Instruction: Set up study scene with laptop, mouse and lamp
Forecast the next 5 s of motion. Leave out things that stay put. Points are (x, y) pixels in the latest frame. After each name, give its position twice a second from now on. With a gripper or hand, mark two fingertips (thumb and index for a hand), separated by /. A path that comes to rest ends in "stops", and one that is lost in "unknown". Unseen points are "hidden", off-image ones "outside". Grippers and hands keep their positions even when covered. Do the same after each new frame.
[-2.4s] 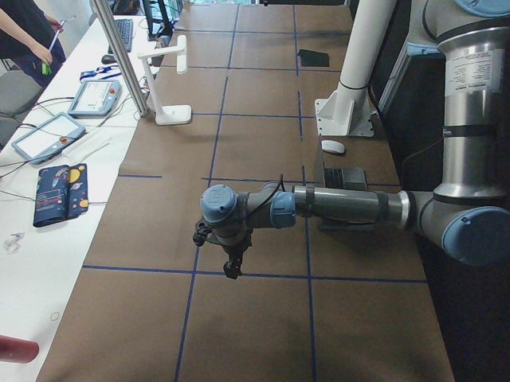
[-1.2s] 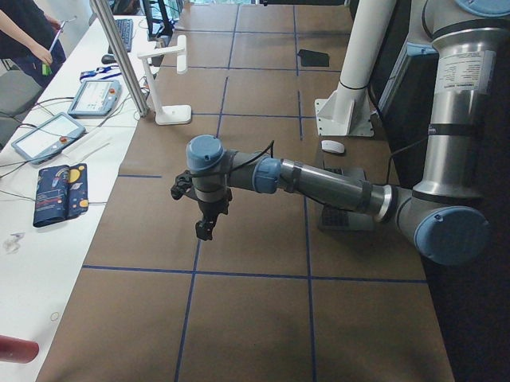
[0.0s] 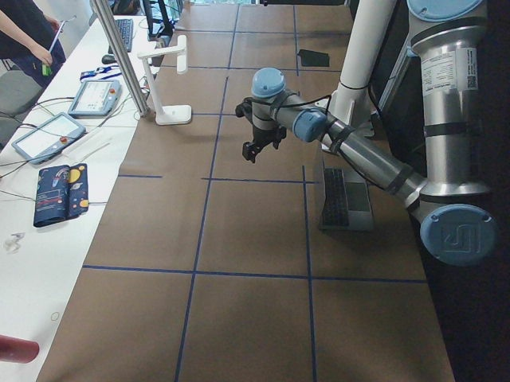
grey open laptop: (342, 193) (342, 193) (342, 193) (342, 193) (342, 193) (342, 193) (343, 192) (346, 191) (349, 189) (336, 185) (312, 178)
hand on the left: (51, 57)/(49, 64) (51, 57)/(48, 64) (50, 57)/(48, 64) (50, 58)/(47, 65) (48, 59)/(45, 66) (45, 60)/(42, 67) outside outside outside (49, 77)/(50, 83) (49, 78)/(50, 84)
hand on the right: (60, 25)/(61, 31) (60, 25)/(61, 31) (60, 25)/(61, 32) (60, 26)/(61, 32) (60, 27)/(61, 33) (60, 29)/(61, 35) outside outside outside (40, 51)/(44, 58) (40, 59)/(44, 65)
robot's left gripper: (255, 160)/(276, 148) (281, 153)/(306, 148) (296, 162)/(321, 158) (303, 165)/(328, 161) (310, 168)/(334, 162) (309, 170)/(332, 164) (311, 173)/(333, 167) (316, 172)/(330, 168) (319, 165)/(321, 165) (306, 158)/(308, 158) (287, 150)/(289, 150)

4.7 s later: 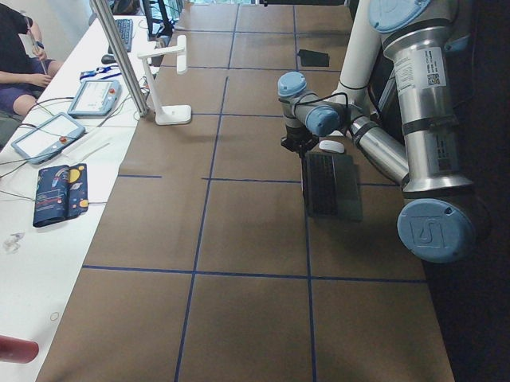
grey open laptop: (328, 183) (297, 173) (269, 159) (249, 142) (232, 124) (227, 119) (229, 123) (229, 125) stops
hand on the right: (40, 51)/(44, 58) (39, 66)/(43, 72) (44, 73)/(47, 79) (46, 75)/(49, 81) stops
robot's left gripper: (297, 155)/(299, 155) (278, 144)/(279, 144) (252, 126)/(253, 126) (232, 106)/(233, 106) (212, 85)/(213, 86) (207, 87)/(209, 87) (212, 97)/(214, 97) (210, 95)/(217, 96) (204, 87)/(224, 90) (213, 108)/(234, 106) (213, 151)/(234, 143)

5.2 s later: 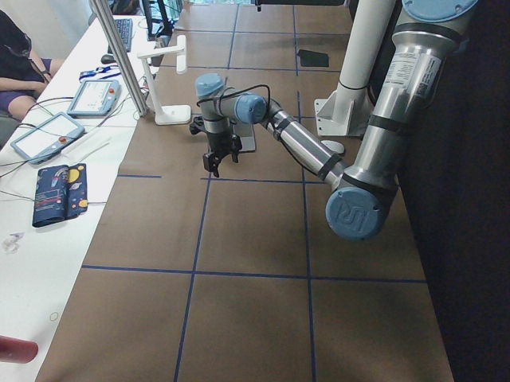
black mouse pad: (314, 58) (314, 58) (314, 58) (314, 58) (314, 58) (314, 58) (314, 58) (314, 59) (307, 60) (295, 62) (275, 69)
robot's left gripper: (218, 176)/(235, 163) (226, 206)/(239, 188) (231, 222)/(242, 203) (237, 229)/(246, 208) (241, 227)/(250, 205) (241, 226)/(250, 205) (241, 225)/(250, 204) (241, 225)/(249, 204) (241, 225)/(249, 204) (240, 223)/(249, 202) (240, 220)/(248, 198)
robot's right gripper: (260, 13)/(257, 8) (264, 26)/(264, 21) (280, 35)/(281, 31) (296, 39)/(297, 35) (301, 48)/(302, 42) (305, 55)/(306, 49) (306, 57)/(307, 52) (306, 56)/(306, 54) (303, 55)/(303, 55) (288, 55)/(288, 55) (272, 58)/(272, 58)

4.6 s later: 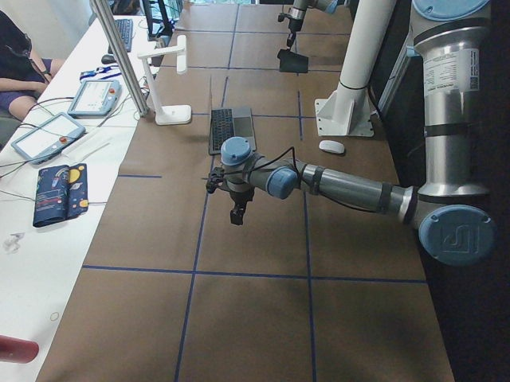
black mouse pad: (293, 62) (271, 70) (254, 77) (238, 85) (226, 91) stops
hand on the left: (46, 84)/(46, 90) (46, 84)/(46, 90) (47, 83)/(47, 89) (47, 82)/(48, 87) (44, 76)/(45, 82) (29, 62)/(32, 68) (25, 70)/(28, 77) (24, 77)/(26, 83) (28, 70)/(31, 75) (30, 66)/(33, 71) (30, 65)/(33, 71)
hand on the right: (47, 76)/(49, 81) (47, 76)/(49, 81) (49, 72)/(52, 78) (52, 67)/(55, 72) (51, 61)/(54, 66) (38, 54)/(42, 59) (34, 66)/(37, 72) (31, 77)/(34, 84) stops
robot's left gripper: (240, 223)/(249, 202) (240, 219)/(248, 198) (240, 218)/(248, 197) (240, 218)/(248, 197) (240, 217)/(248, 196) (238, 206)/(248, 186) (252, 182)/(258, 162) (277, 160)/(283, 143) (306, 155)/(310, 140) (328, 154)/(332, 140) (334, 154)/(338, 140)
robot's right gripper: (286, 55)/(286, 55) (269, 59)/(269, 59) (242, 72)/(242, 72) (223, 82)/(223, 82) (221, 81)/(222, 81) (223, 68)/(226, 63) (236, 41)/(235, 32) (247, 16)/(243, 8) (262, 0)/outside stops

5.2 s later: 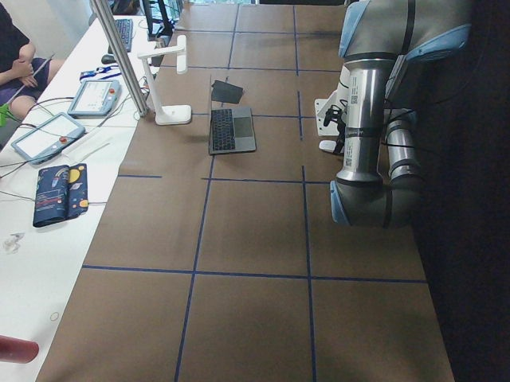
white computer mouse: (331, 146) (331, 146) (331, 145) (331, 144) (330, 143) (329, 142) (316, 132) (294, 114) (272, 99) (249, 84) (241, 84)
robot's left gripper: (335, 154)/(339, 141) (335, 153)/(339, 140) (335, 151)/(339, 139) (335, 151)/(339, 140) (335, 152)/(339, 141) (333, 150)/(336, 141) (320, 138)/(322, 129) (300, 123)/(303, 113) (274, 105)/(277, 97) (253, 90)/(255, 83) (239, 85)/(241, 78)

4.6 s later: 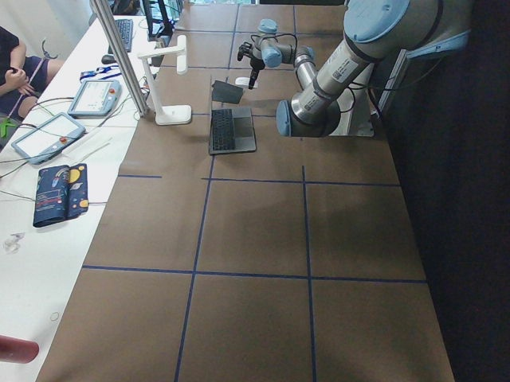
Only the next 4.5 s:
white computer mouse: (246, 82) (240, 84) (234, 86) (230, 88) (230, 91) hidden hidden hidden hidden (230, 92)
robot's left gripper: (250, 89)/(253, 82) (237, 85)/(240, 79) (232, 92)/(234, 85) (235, 92)/(237, 85) (239, 87)/(242, 76) (239, 89)/(242, 78) (242, 107)/(248, 94) (232, 132)/(242, 119) (215, 169)/(230, 154) (214, 217)/(228, 196)

